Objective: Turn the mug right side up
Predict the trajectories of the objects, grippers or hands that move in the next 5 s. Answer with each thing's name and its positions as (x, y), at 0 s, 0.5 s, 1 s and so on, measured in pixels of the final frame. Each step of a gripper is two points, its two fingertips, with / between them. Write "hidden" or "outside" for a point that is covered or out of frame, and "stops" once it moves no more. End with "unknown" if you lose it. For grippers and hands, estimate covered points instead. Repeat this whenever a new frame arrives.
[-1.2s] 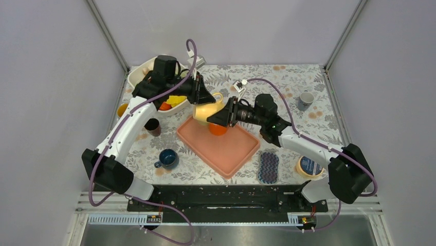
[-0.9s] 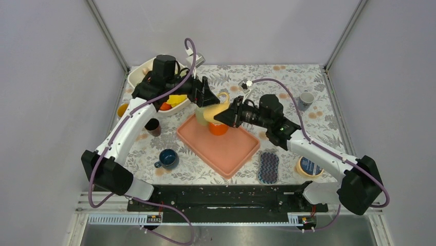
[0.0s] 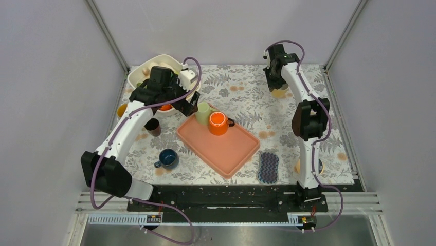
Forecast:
orange mug: (219, 124) (219, 124) (219, 124) (217, 125) (215, 126) (215, 126) (220, 118) (237, 115) (280, 115) (322, 116) (325, 121)
robot's left gripper: (184, 97)/(197, 109) (195, 104)/(205, 120) (227, 103)/(232, 119) (230, 114)/(233, 125) (228, 124)/(228, 125) (226, 121)/(227, 123) (228, 106)/(229, 106) (235, 100)/(236, 100) (213, 86)/(228, 93) (200, 92)/(214, 105) (212, 103)/(218, 122)
robot's right gripper: (272, 91)/(273, 90) (271, 98)/(273, 97) (267, 94)/(285, 90) (287, 94)/(307, 92) (288, 96)/(308, 94) (292, 111)/(312, 115) (235, 120)/(244, 121) (225, 111)/(225, 111) (248, 104)/(250, 104) (314, 111)/(317, 112) (314, 120)/(318, 122)

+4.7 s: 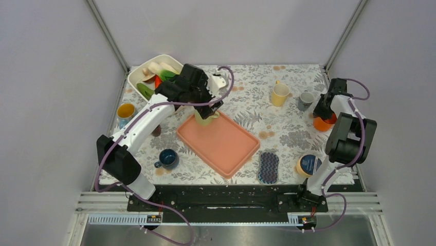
light green mug: (204, 113) (204, 113) (203, 116) (203, 120) (206, 108) (215, 107) (236, 108) (279, 113) (294, 115) stops
robot's left gripper: (204, 96)/(214, 113) (215, 106)/(217, 120) (211, 108)/(212, 119) (211, 115)/(211, 117) (210, 94)/(212, 95) (223, 94)/(224, 95) (216, 87)/(227, 91) (179, 98)/(194, 106) (170, 112)/(186, 120) (158, 109)/(177, 115) (153, 122)/(173, 123)
robot's right gripper: (315, 117)/(318, 118) (311, 117)/(322, 122) (318, 103)/(331, 109) (305, 97)/(321, 103) (244, 115)/(259, 114) (218, 109)/(226, 109) (226, 107)/(227, 107) (280, 113)/(281, 113) (279, 115)/(292, 115) (285, 109)/(306, 110) (284, 125)/(304, 127)

